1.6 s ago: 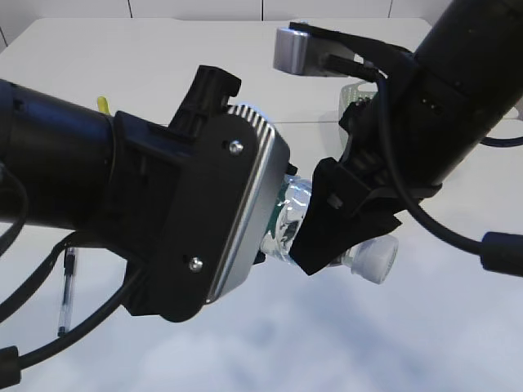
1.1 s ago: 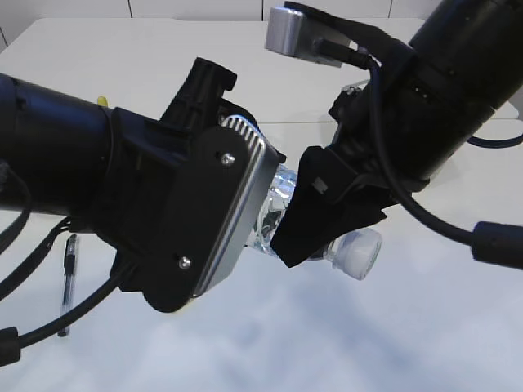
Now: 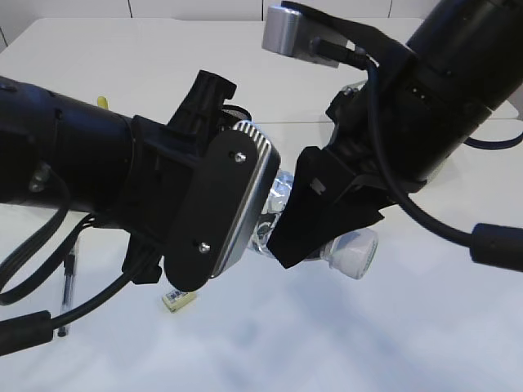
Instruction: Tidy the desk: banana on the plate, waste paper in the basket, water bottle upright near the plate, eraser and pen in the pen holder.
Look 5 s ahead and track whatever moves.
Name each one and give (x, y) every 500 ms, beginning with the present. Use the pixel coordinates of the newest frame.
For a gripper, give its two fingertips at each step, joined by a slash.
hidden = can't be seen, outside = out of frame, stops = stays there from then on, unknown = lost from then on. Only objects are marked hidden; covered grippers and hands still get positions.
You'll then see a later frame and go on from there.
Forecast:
clear water bottle with green label: (229, 203) (228, 201) (227, 199) (226, 197) (230, 193) (237, 188) (227, 213) (220, 225) (214, 181) (178, 103) (113, 43)
robot's left gripper: (282, 173)/(261, 229) (281, 176)/(263, 225) (281, 176)/(263, 225) (278, 176)/(261, 223) (278, 176)/(261, 223) (282, 173)/(268, 221) (278, 179)/(265, 228) (268, 206)/(251, 253) (273, 175)/(269, 226) (216, 96)/(236, 135) (156, 43)/(188, 65)
robot's right gripper: (281, 254)/(301, 239) (280, 254)/(300, 239) (279, 254)/(300, 239) (276, 257)/(301, 238) (278, 258)/(301, 236) (295, 251)/(316, 226) (312, 232)/(331, 212) (337, 192)/(356, 176) (357, 196)/(375, 177) stops

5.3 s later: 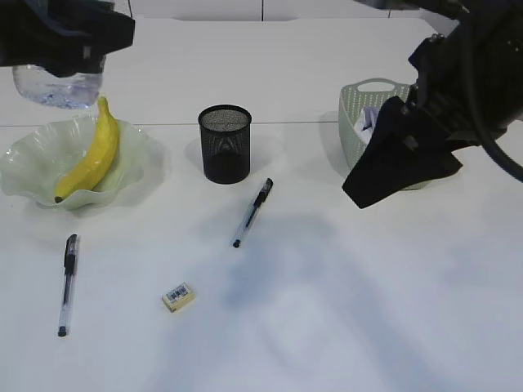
clear water bottle with green label: (67, 15) (46, 3) hidden hidden hidden hidden hidden hidden hidden hidden hidden
robot's left gripper: (106, 12)/(141, 23) outside outside/(17, 21) outside outside outside outside outside outside outside outside
robot's right gripper: (357, 196)/(376, 177) (357, 196)/(376, 177) (357, 196)/(376, 177) (357, 196)/(377, 177) (357, 196)/(376, 177) (367, 197)/(387, 178) (393, 230)/(413, 211) (412, 220)/(434, 206) stops

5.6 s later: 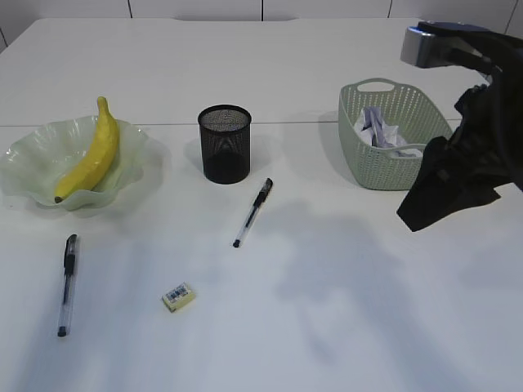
robot's left gripper: outside outside outside outside outside outside/(10, 172) outside/(30, 176) outside/(30, 187) outside/(28, 193) outside/(14, 175) outside/(8, 170)

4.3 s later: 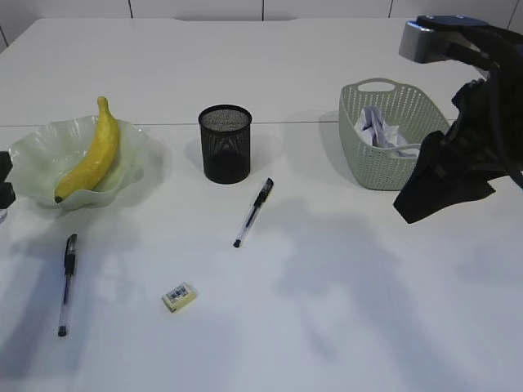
clear water bottle with green label: (0, 165) hidden hidden hidden (0, 173) (0, 173) (0, 160) (0, 156) (0, 156) (6, 153) (34, 142)
robot's left gripper: outside/(15, 162) outside/(7, 170) outside/(13, 160) outside/(2, 155) outside/(11, 182) outside/(24, 180) (1, 167)/(32, 165) (6, 171)/(36, 169) (3, 166)/(33, 165) (3, 166)/(33, 164) (46, 160)/(73, 164)
robot's right gripper: (407, 212)/(429, 197) (408, 213)/(429, 198) (409, 213)/(430, 198) (420, 215)/(442, 199) (420, 213)/(442, 197) (417, 210)/(440, 194) (410, 202)/(433, 188) (407, 199)/(430, 185) stops

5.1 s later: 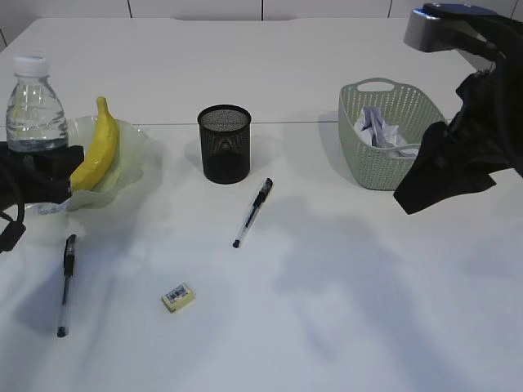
clear water bottle with green label: (38, 140) (79, 108) (122, 128) (141, 145) (154, 155) (155, 157) (156, 158) (157, 153) (161, 143) (173, 150) (169, 161)
pale green wavy plate: (74, 163) (74, 163) (74, 163) (74, 163) (73, 163) (66, 161) stops
yellow banana: (94, 155) (94, 155) (94, 155) (94, 155) (93, 155) (85, 152) stops
robot's left gripper: (55, 154)/(82, 159) (95, 112)/(118, 119) (147, 141)/(167, 148) (169, 153)/(187, 160) (170, 166)/(189, 174) (170, 168)/(189, 176) (171, 168)/(190, 177) (171, 168)/(190, 177) (176, 153)/(195, 164) (190, 162)/(208, 174) (182, 172)/(201, 181)

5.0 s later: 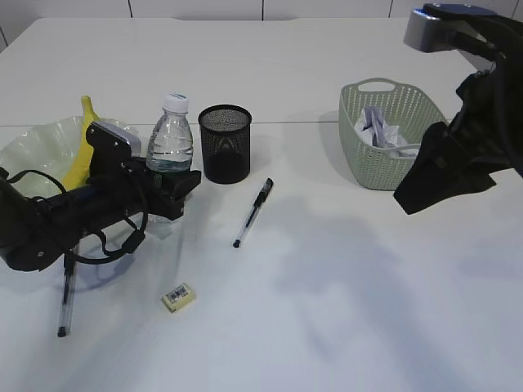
clear water bottle with green label: (169, 161) (162, 160) (159, 158) (159, 158) (158, 158) (160, 160) (159, 167) stops
robot's left gripper: (183, 171)/(202, 181) (177, 170)/(196, 178) (173, 169)/(192, 176) (170, 168)/(190, 175) (171, 168)/(191, 175) (170, 168)/(195, 177) (166, 173)/(197, 185) (161, 169)/(194, 183) (147, 177)/(183, 193) (95, 174)/(139, 186) (18, 121)/(73, 132)

